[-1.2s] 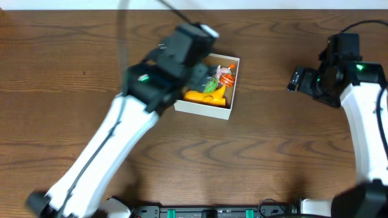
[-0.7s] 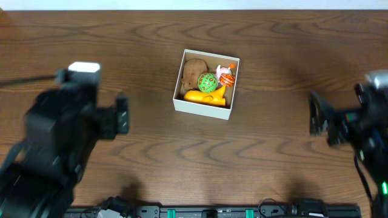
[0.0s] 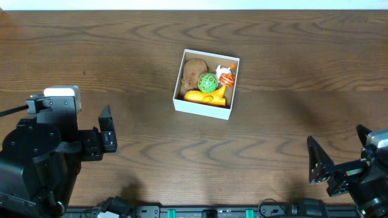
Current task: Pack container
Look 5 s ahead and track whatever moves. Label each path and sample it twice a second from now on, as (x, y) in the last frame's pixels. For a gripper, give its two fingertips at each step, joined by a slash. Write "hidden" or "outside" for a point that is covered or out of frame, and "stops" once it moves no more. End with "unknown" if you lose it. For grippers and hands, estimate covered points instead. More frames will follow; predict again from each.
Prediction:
robot's left gripper: (57, 110)/(107, 109) (57, 110)/(107, 109) (57, 110)/(107, 109) (57, 110)/(107, 109) (57, 110)/(107, 109) (57, 110)/(107, 109) (57, 110)/(107, 109) (49, 116)/(99, 111) (66, 120)/(105, 111) (86, 130)/(118, 121) (90, 132)/(120, 122)
robot's right gripper: (309, 136)/(356, 126) (309, 139)/(355, 131) (297, 134)/(337, 130) (283, 141)/(317, 138) (279, 139)/(311, 136) stops

